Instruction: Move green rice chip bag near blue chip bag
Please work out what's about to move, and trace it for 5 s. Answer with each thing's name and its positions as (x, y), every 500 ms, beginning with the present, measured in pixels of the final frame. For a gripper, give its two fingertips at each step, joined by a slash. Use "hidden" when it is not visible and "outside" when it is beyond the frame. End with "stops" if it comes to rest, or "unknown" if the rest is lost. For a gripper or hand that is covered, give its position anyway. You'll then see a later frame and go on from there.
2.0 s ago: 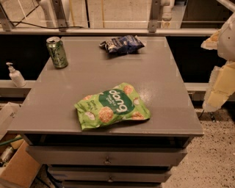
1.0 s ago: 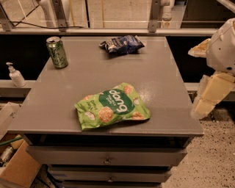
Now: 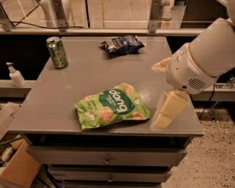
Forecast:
green rice chip bag: (112, 107) (112, 107) (112, 107) (112, 107) (112, 105) (113, 102) (116, 98) (126, 84) (131, 78) (137, 71) (146, 61)
robot gripper with yellow fingers: (155, 129)/(152, 68) (140, 133)/(142, 72) (117, 134)/(122, 76) (106, 130)/(112, 80) (101, 123)/(106, 85) (100, 113)/(103, 89) (104, 102)/(107, 87) (113, 86)/(116, 71) (118, 79)/(121, 65) (124, 73)/(126, 60) (134, 62)/(135, 50)

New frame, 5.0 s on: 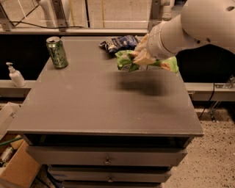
green rice chip bag: (146, 61) (149, 54) (151, 50) (151, 48) (149, 49) (147, 49) (146, 50) (144, 53) stops
robot gripper with yellow fingers: (134, 62)/(135, 50) (138, 56)/(138, 44) (141, 51)/(140, 40) (142, 49)/(141, 39) (141, 50)/(140, 40) (139, 50)/(138, 41) (138, 51)/(136, 42) (140, 60)/(136, 33) (143, 65)/(140, 23) (143, 67)/(143, 24) (147, 66)/(152, 22)

